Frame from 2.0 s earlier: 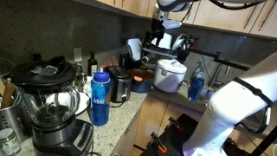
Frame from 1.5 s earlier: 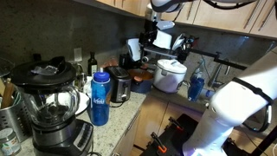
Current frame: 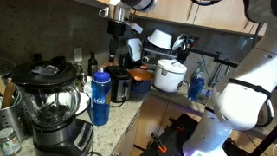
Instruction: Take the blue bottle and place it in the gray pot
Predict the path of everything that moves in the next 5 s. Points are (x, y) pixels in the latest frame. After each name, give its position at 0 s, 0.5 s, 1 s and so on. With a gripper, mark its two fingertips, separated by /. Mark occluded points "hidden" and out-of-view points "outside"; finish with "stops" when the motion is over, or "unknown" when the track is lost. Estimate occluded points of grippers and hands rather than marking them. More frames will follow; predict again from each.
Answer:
gripper: (112, 57)/(111, 62) (105, 67)/(105, 73) (102, 72)/(103, 79) (101, 70)/(102, 76) (108, 64)/(106, 70) (108, 65)/(106, 70) (105, 68)/(103, 74) (103, 66)/(101, 71) (102, 66)/(100, 72) (101, 66)/(99, 72) (103, 66)/(103, 72)

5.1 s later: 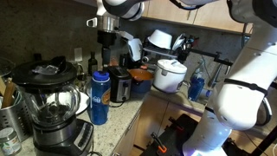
gripper: (104, 66)/(105, 72) (105, 61)/(110, 67) (103, 63)/(112, 69) (101, 67)/(111, 73) (97, 71)/(107, 76) (95, 71)/(106, 77) (95, 72)/(105, 77) (95, 72)/(105, 77) (96, 73)/(106, 78) stops

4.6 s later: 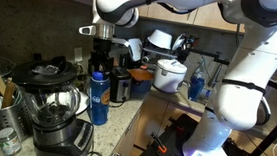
blue water bottle: (100, 99) (101, 97) (105, 86) (106, 69) (109, 55) (114, 43) (120, 41) (128, 46) (135, 50) (138, 58) (139, 66)
gripper: (97, 74)/(105, 79) (98, 74)/(105, 78) (105, 62)/(110, 66) (110, 45)/(112, 48) (114, 28)/(113, 30) (117, 19)/(114, 19) (129, 21)/(125, 22) (136, 26)/(132, 27) (140, 33)/(135, 35) (142, 41)/(138, 43) (142, 51)/(138, 52)

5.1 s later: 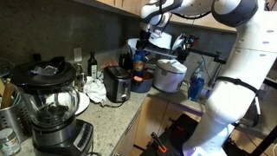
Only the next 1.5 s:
gripper: (142, 52)/(138, 53) (142, 57)/(138, 59) (144, 53)/(138, 55) (141, 46)/(136, 48)

